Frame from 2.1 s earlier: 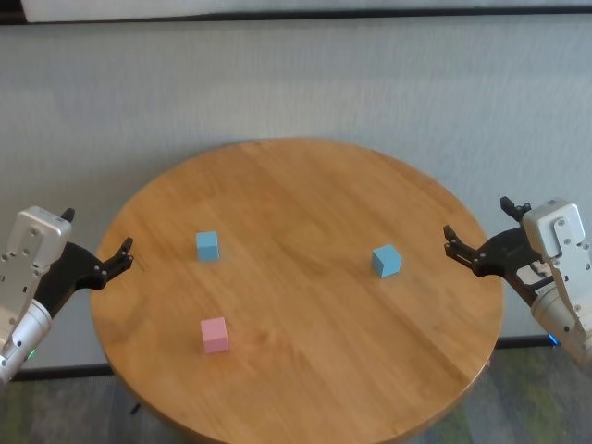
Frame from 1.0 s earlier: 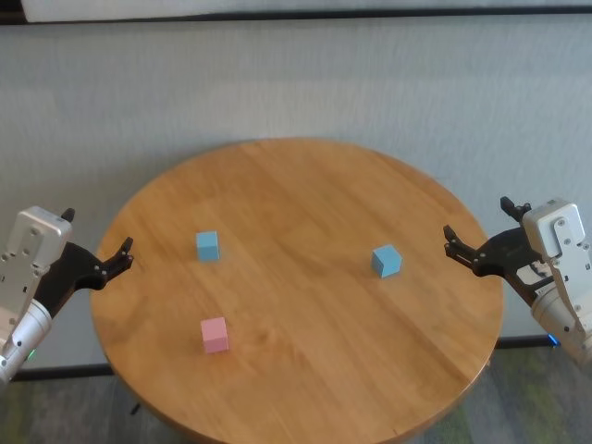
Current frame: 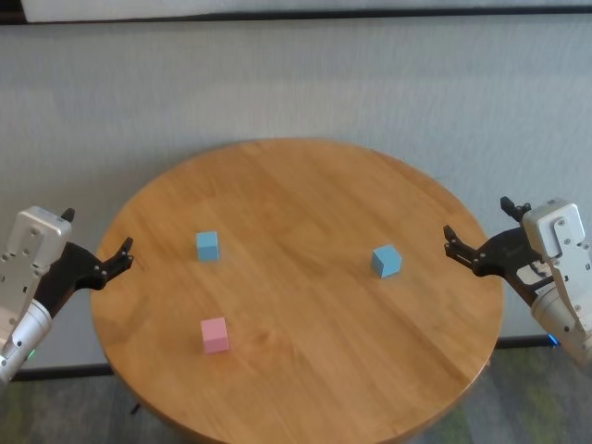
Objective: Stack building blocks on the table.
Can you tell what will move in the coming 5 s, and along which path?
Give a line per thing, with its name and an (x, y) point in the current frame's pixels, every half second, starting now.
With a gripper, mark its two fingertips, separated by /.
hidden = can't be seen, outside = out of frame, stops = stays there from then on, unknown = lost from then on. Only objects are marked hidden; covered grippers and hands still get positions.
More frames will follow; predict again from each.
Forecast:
robot's left gripper: (66, 211)/(120, 237) (70, 209)/(123, 236) (97, 201)/(149, 234) (139, 219)/(188, 259) (166, 250)/(209, 292) (181, 278)/(218, 322) (191, 295)/(224, 339) (201, 300)/(232, 344) (208, 303)/(238, 346) (207, 309)/(237, 352) (208, 315)/(237, 357)

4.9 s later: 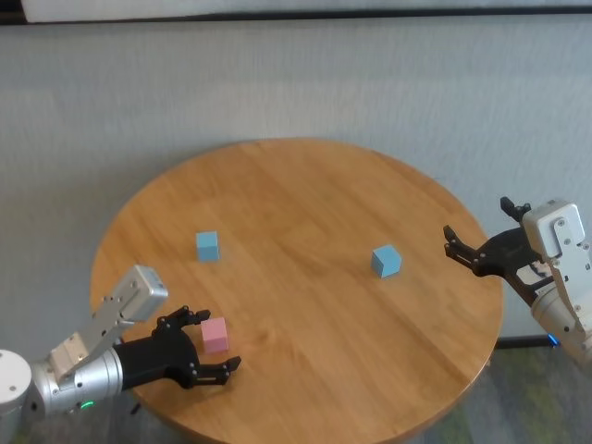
pink cube: (215, 335) (215, 335) (219, 338) (222, 328) (237, 300) (265, 288) (284, 285) (284, 268) (289, 279) (292, 286) (291, 288)
robot's left gripper: (207, 314)/(236, 356) (209, 317)/(237, 357) (213, 321)/(235, 351) (216, 317)/(231, 337) (229, 290)/(242, 306) (263, 276)/(276, 292) (274, 272)/(287, 288) (277, 260)/(290, 275) (283, 266)/(295, 281) (286, 275)/(297, 290) (285, 276)/(298, 291)

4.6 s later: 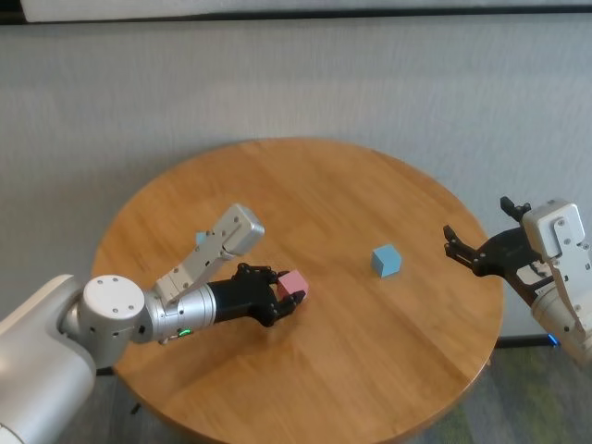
robot's left gripper: (286, 275)/(298, 290) (285, 275)/(298, 291) (276, 256)/(297, 281) (227, 213)/(262, 246) (168, 196)/(211, 232) (164, 198)/(207, 233) (168, 197)/(211, 233) stops
robot's right gripper: (445, 231)/(496, 205) (445, 231)/(496, 205) (445, 231)/(496, 205) (445, 231)/(495, 205) (444, 231)/(495, 206) (430, 246)/(479, 222) (410, 263)/(457, 237) (402, 261)/(449, 239) (391, 259)/(438, 241) (376, 257)/(423, 241) (362, 259)/(408, 243)

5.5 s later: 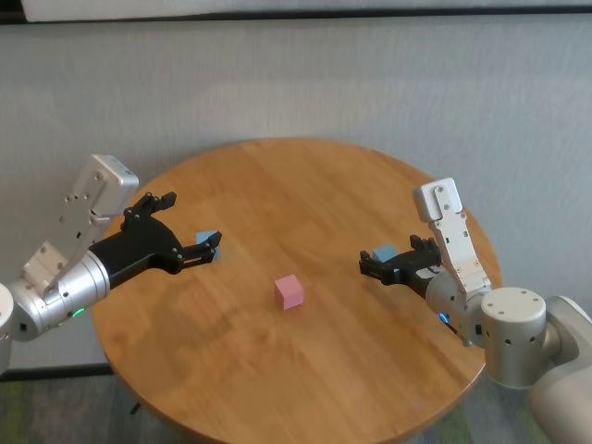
blue cube: (387, 261) (387, 261) (387, 261) (388, 260) (390, 258) (393, 257) (378, 259) (359, 263) (340, 267) (329, 270) (321, 273)
robot's right gripper: (360, 258)/(405, 243) (360, 259)/(405, 244) (360, 261)/(405, 246) (363, 262)/(406, 248) (372, 260)/(404, 250) (377, 255)/(397, 249) (364, 245)/(381, 239) (340, 252)/(357, 244) (323, 268)/(340, 259) (315, 273)/(332, 263) (309, 277)/(325, 267)

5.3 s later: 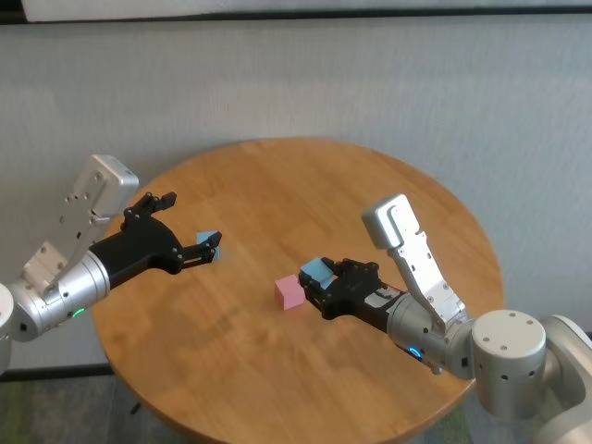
blue cube: (316, 275) (316, 277) (309, 279) (301, 281) (299, 280) (298, 278) (298, 279) (297, 281) (295, 280) (296, 276) (295, 275)
robot's right gripper: (303, 279)/(319, 269) (299, 283)/(314, 272) (296, 285)/(311, 274) (287, 287)/(302, 275) (283, 287)/(298, 275) (282, 286)/(297, 274) (282, 285)/(297, 274) (281, 287)/(296, 276) (280, 286)/(295, 275) (281, 282)/(296, 272) (279, 280)/(294, 270)

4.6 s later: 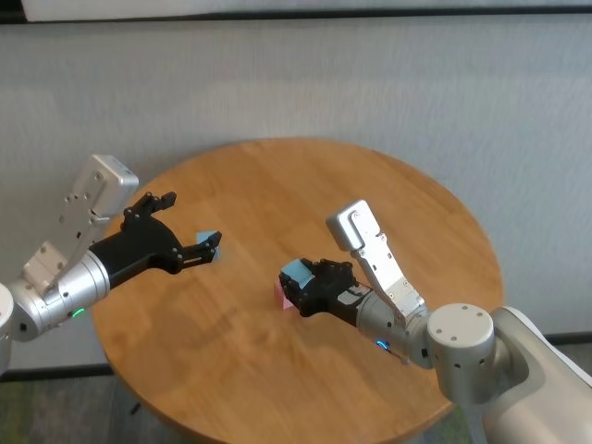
robot's left gripper: (170, 196)/(213, 232) (170, 196)/(213, 232) (170, 196)/(213, 232) (170, 196)/(213, 232) (170, 196)/(213, 232) (170, 196)/(213, 232) (170, 196)/(213, 232) (170, 199)/(213, 235) (168, 210)/(210, 243) (170, 218)/(211, 245) (178, 220)/(218, 243)
robot's right gripper: (281, 281)/(296, 271) (278, 280)/(294, 270) (276, 281)/(292, 271) (274, 281)/(291, 269) (267, 279)/(296, 260) (272, 258)/(314, 235) (324, 220)/(367, 201) (372, 204)/(415, 186) stops

